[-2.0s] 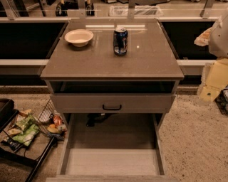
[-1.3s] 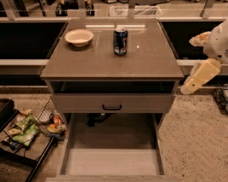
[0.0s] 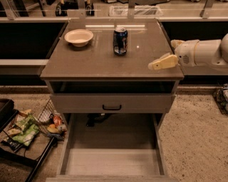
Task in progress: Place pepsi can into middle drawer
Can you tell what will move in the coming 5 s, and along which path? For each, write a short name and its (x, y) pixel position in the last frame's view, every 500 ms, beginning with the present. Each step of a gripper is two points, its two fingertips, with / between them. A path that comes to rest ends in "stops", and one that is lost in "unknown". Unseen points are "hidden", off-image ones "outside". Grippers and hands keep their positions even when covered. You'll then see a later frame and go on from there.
blue pepsi can: (120, 41) (120, 41) (120, 41) (120, 41) (120, 41) (120, 41) (120, 41) (120, 39) (121, 32) (123, 26) (127, 37)
robot gripper with yellow fingers: (149, 66)/(172, 42) (142, 57)/(164, 34) (134, 46)/(156, 25) (128, 37)/(149, 18) (120, 36)/(142, 19) (111, 39)/(130, 26) (108, 39)/(121, 28) (109, 35)/(117, 27) (110, 28)/(118, 19) (110, 21)/(118, 11) (112, 32)/(123, 20)

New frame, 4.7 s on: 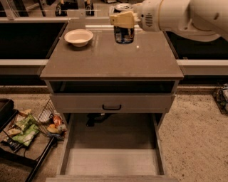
blue pepsi can: (124, 23) (128, 43) (145, 79) (154, 93) (150, 100) (128, 114) (105, 122) (95, 130) (92, 139) stops
robot gripper with yellow fingers: (110, 19)/(118, 9) (112, 39)/(125, 26) (130, 76)/(147, 62) (140, 89)/(157, 77) (137, 97)/(152, 85) (117, 112)/(130, 101) (94, 122)/(107, 109) (84, 130)/(96, 118) (82, 139)/(93, 129) stops

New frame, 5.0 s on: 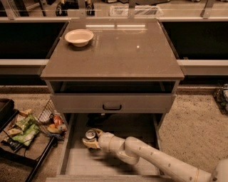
blue pepsi can: (92, 139) (94, 137) stops
robot gripper with yellow fingers: (83, 140)/(93, 129) (86, 138)/(94, 127) (88, 138)/(96, 126) (87, 140)/(97, 125) (85, 146)/(99, 122) (88, 152)/(102, 122) (93, 157)/(105, 125) (98, 169)/(111, 133) (105, 174)/(119, 133) (114, 164)/(131, 123) (124, 153)/(143, 114)

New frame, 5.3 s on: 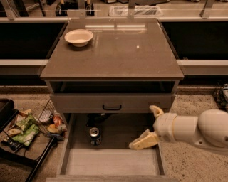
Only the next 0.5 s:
robot gripper with yellow fingers: (130, 146)/(151, 107) (149, 134)/(169, 91)

